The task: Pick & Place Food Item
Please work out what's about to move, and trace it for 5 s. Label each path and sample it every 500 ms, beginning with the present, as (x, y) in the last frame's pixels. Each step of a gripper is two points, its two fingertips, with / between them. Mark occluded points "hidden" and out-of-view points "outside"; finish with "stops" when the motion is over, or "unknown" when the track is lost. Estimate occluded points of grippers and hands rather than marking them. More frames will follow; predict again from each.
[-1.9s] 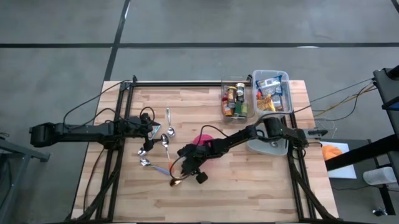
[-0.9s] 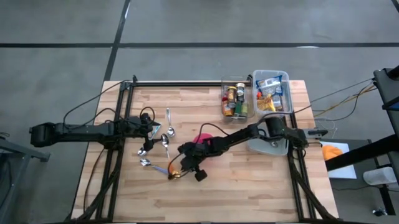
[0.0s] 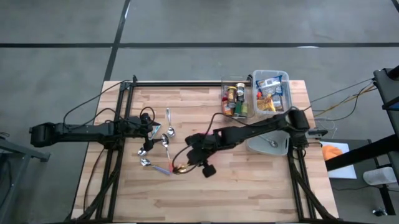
gold spoon with green handle: (196, 164) (222, 151) (251, 139) (269, 138) (275, 141) (271, 141) (268, 141) stops
robot's right gripper: (188, 165)/(188, 165) (209, 147)/(209, 146) (241, 140)/(241, 139) (263, 138)/(264, 137) (269, 141)/(269, 140) (265, 140)/(266, 140) (262, 140)/(264, 137) (260, 139)/(262, 137) (249, 133)/(250, 131) (233, 128)/(233, 125) (234, 126)/(235, 122)

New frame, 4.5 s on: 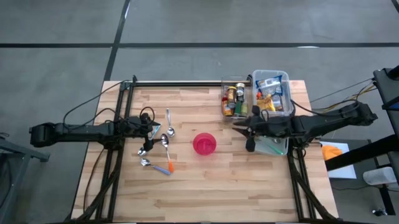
robot's left gripper: (160, 125)/(163, 139) (160, 125)/(163, 139) (160, 125)/(163, 139) (160, 125)/(163, 139) (160, 125)/(163, 139) (160, 125)/(163, 139) (160, 125)/(163, 139) (161, 125)/(163, 139) (161, 122)/(168, 128) (156, 121)/(165, 124) (158, 137)/(171, 137)
robot's right gripper: (233, 128)/(233, 125) (234, 126)/(235, 122) (240, 122)/(241, 118) (243, 121)/(244, 118) stops

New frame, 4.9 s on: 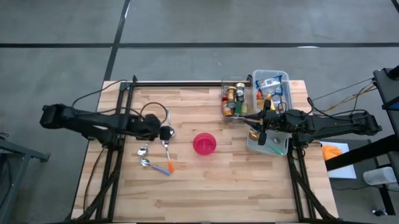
spoon with orange handle: (168, 153) (168, 153) (168, 153) (168, 153) (168, 153) (168, 153) (168, 153) (169, 153) (171, 150) (182, 139) (198, 133)
robot's left gripper: (158, 135)/(171, 135) (160, 147)/(174, 143) (157, 154)/(172, 149) (159, 151)/(172, 148) (160, 148)/(173, 145) (161, 149)/(172, 146) (166, 148)/(169, 147) (168, 147)/(168, 147) (169, 146)/(169, 146) (183, 129)/(184, 129) (198, 126)/(198, 126)

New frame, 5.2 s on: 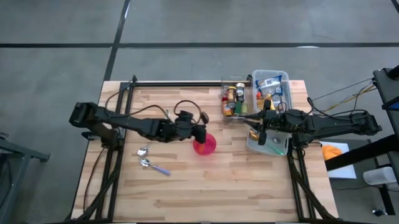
spoon with orange handle: (203, 133) (224, 136) (231, 147) (232, 151) (230, 151) stops
robot's left gripper: (204, 126)/(204, 126) (226, 129)/(226, 129) (231, 140)/(231, 140) (233, 144)/(233, 144) (230, 144)/(230, 144) (228, 144)/(228, 144) (227, 144)/(229, 144) (226, 144)/(230, 144) (226, 140)/(231, 141) (224, 122)/(228, 125) (221, 107)/(225, 111)

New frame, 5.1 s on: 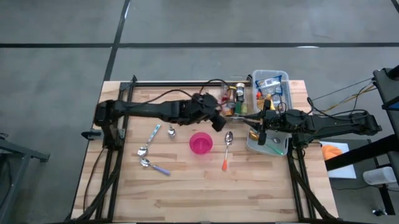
robot's left gripper: (218, 105)/(221, 109) (190, 107)/(194, 111) (180, 112)/(182, 117) (169, 104)/(170, 109) (171, 105)/(173, 110) stops
robot's right gripper: (243, 121)/(244, 117) (243, 121)/(244, 117) (243, 121)/(244, 117) (243, 121)/(244, 117) (243, 121)/(244, 117) (243, 121)/(244, 117) (243, 121)/(244, 117) (243, 118)/(244, 115) (232, 122)/(234, 121) (230, 139)/(232, 138) (229, 149)/(232, 148)

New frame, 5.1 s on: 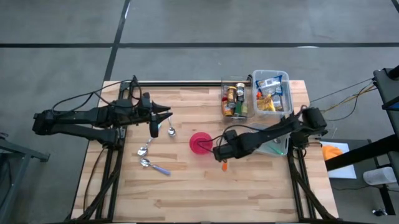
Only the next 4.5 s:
spoon with orange handle: (227, 151) (227, 151) (227, 151) (227, 151) (227, 151) (228, 151) (228, 149) (232, 144) (249, 143) (266, 142)
robot's left gripper: (171, 108)/(172, 113) (168, 113)/(170, 118) (166, 115)/(168, 120) stops
robot's right gripper: (226, 149)/(230, 148) (223, 151)/(231, 149) (223, 148)/(231, 147) (223, 149)/(231, 148) (225, 149)/(229, 148) (227, 148)/(227, 148) (227, 147)/(227, 147) (225, 141)/(226, 141) (245, 139)/(246, 138) (265, 138)/(266, 138)

